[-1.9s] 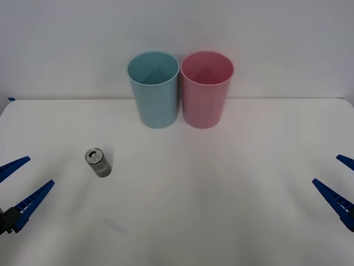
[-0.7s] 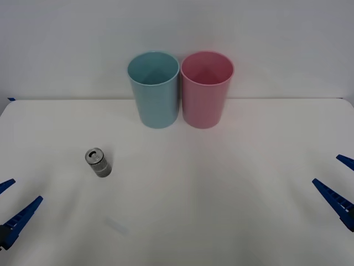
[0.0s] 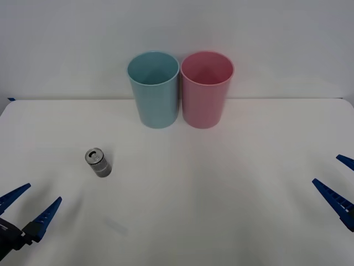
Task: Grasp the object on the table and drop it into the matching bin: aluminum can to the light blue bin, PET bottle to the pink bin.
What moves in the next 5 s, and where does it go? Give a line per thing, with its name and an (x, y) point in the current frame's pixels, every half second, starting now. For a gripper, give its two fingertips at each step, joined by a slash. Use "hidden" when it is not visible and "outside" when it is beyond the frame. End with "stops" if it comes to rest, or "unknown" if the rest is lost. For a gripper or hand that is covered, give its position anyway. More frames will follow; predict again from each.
aluminum can: (98, 162) (98, 162) (98, 162) (98, 162) (98, 162) (98, 163) (96, 163) (91, 160) (79, 149) (66, 119) (68, 81)
robot's left gripper: (57, 199)/(29, 186) (77, 189)/(49, 180) (92, 178)/(66, 170) (101, 172)/(76, 164) (109, 163)/(84, 156) (113, 160)/(89, 153) (103, 157)/(99, 156) (100, 156)/(98, 155) (87, 143)/(85, 142) (71, 111)/(69, 110) (69, 71)/(68, 71)

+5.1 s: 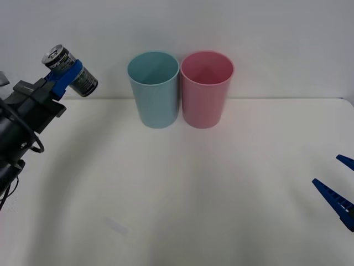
aluminum can: (70, 71) (88, 45) (114, 37) (137, 38) (142, 57) (146, 77) (147, 85) stops
robot's left gripper: (75, 60)/(74, 60) (95, 34)/(93, 34) (125, 26)/(123, 25) (146, 25)/(144, 24) (150, 24)/(147, 23) (161, 27)/(136, 20) (161, 35)/(137, 28) (125, 52)/(101, 45) (79, 85)/(55, 75) (54, 123)/(27, 106) (30, 151)/(4, 129)

